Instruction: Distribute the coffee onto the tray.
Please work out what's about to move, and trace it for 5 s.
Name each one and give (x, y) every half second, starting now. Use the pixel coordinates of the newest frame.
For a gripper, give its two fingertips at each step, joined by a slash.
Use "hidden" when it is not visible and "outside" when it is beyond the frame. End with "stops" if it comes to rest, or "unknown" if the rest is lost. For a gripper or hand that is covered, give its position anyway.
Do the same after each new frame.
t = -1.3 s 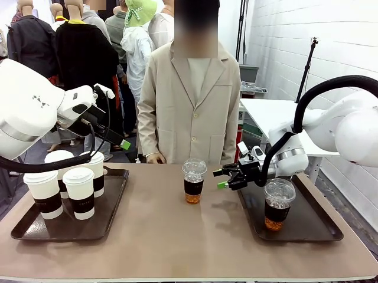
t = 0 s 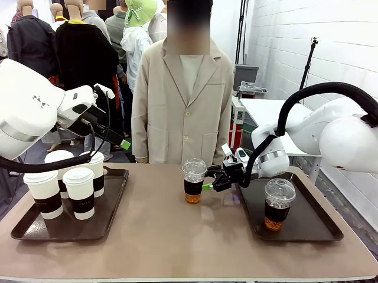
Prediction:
clear cup with black sleeve: (194, 180) (193, 180) (192, 180) (197, 170) (204, 158) (226, 152) (242, 153) (245, 154) (252, 162) (258, 169) (260, 173)
robot's right gripper: (199, 177)/(203, 187) (194, 180)/(198, 190) (192, 179)/(195, 188) (191, 179)/(193, 185) (201, 160)/(202, 166) (225, 152)/(228, 157) (243, 153)/(246, 158) (243, 155)/(246, 161) (249, 161)/(252, 167) (257, 169)/(260, 175) (257, 173)/(260, 179)

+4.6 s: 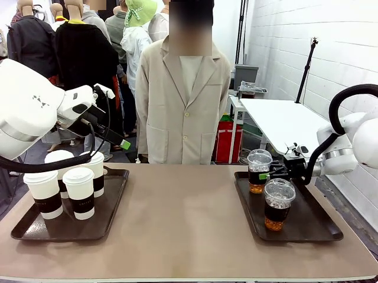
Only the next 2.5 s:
robot's right gripper: (257, 170)/(260, 176) (258, 173)/(261, 179) (260, 173)/(265, 181) (270, 171)/(275, 180) (281, 170)/(285, 179) (280, 171)/(284, 179)

